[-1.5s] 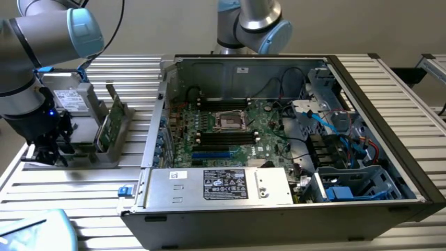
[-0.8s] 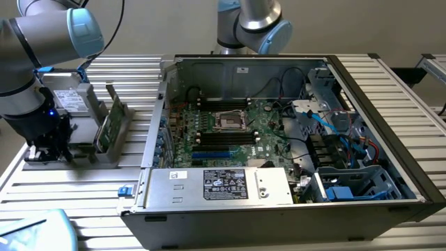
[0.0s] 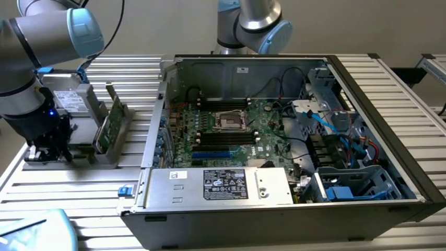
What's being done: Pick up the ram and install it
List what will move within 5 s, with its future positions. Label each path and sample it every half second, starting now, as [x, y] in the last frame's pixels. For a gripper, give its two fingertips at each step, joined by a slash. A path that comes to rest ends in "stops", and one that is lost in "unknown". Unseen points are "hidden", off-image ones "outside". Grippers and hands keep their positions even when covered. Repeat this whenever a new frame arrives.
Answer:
green RAM stick: [60, 157] [60, 157] [60, 157] [58, 155] [56, 153] [53, 148] [49, 142] [44, 136] [42, 128] [40, 121] [40, 115]
gripper: [65, 158]/[64, 160] [65, 158]/[64, 160] [65, 158]/[64, 160] [64, 156]/[63, 158] [62, 152]/[61, 154] [59, 147]/[58, 149] [55, 142]/[54, 143] [51, 135]/[50, 137] [50, 128]/[49, 129] [51, 120]/[50, 122] [50, 113]/[49, 115]

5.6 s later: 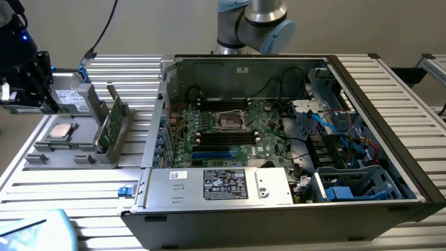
green RAM stick: [40, 109] [44, 107] [48, 105] [52, 103] [56, 101] [61, 100] [65, 98] [70, 96] [80, 95] [92, 95] [105, 94]
gripper: [52, 108]/[51, 110] [56, 106]/[55, 108] [60, 104]/[59, 106] [65, 103]/[64, 104] [69, 101]/[69, 103] [74, 99]/[73, 101] [78, 98]/[78, 100] [83, 96]/[82, 98] [90, 94]/[90, 96] [102, 93]/[101, 95] [114, 93]/[114, 95]

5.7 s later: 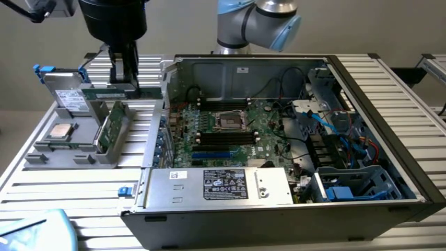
green RAM stick: [122, 93] [134, 93] [146, 93] [158, 93] [175, 94] [187, 94] [201, 94] [216, 94] [229, 95] [238, 95] [240, 97]
gripper: [132, 93]/[132, 95] [145, 93]/[145, 95] [157, 93]/[157, 95] [170, 94]/[170, 95] [182, 94]/[182, 96] [197, 94]/[197, 96] [212, 94]/[212, 96] [224, 95]/[225, 96] [236, 95]/[237, 97] [248, 95]/[248, 97] [249, 96]/[249, 98]

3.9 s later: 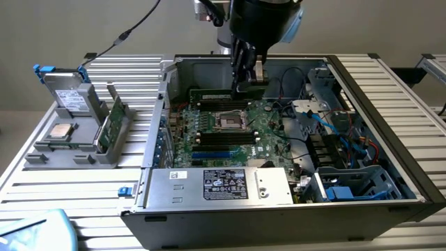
green RAM stick: [227, 95] [236, 95] [240, 97] [240, 98] [240, 100] [240, 102] [239, 105] [238, 108] [238, 109] [237, 111] [237, 113]
gripper: [234, 95]/[234, 97] [246, 95]/[247, 97] [249, 96]/[249, 98] [248, 98]/[249, 100] [248, 100]/[248, 102] [247, 103]/[247, 104] [246, 105]/[247, 107] [246, 107]/[246, 109] [245, 110]/[246, 111] [245, 112]/[245, 113] [244, 114]/[244, 115]

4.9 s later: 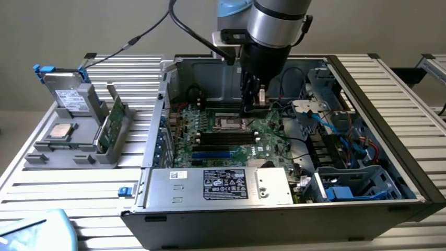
green RAM stick: [237, 113] [236, 113] [235, 115] [233, 117] [232, 119] [230, 122] [229, 124] [229, 126] [229, 129] [228, 131] [228, 132]
gripper: [244, 113]/[245, 115] [244, 114]/[244, 116] [243, 115]/[243, 116] [239, 116]/[240, 118] [238, 118]/[238, 120] [237, 121]/[238, 122] [237, 123]/[237, 125] [236, 126]/[236, 127] [236, 128]/[236, 129] [235, 130]/[236, 132] [235, 133]/[235, 134]

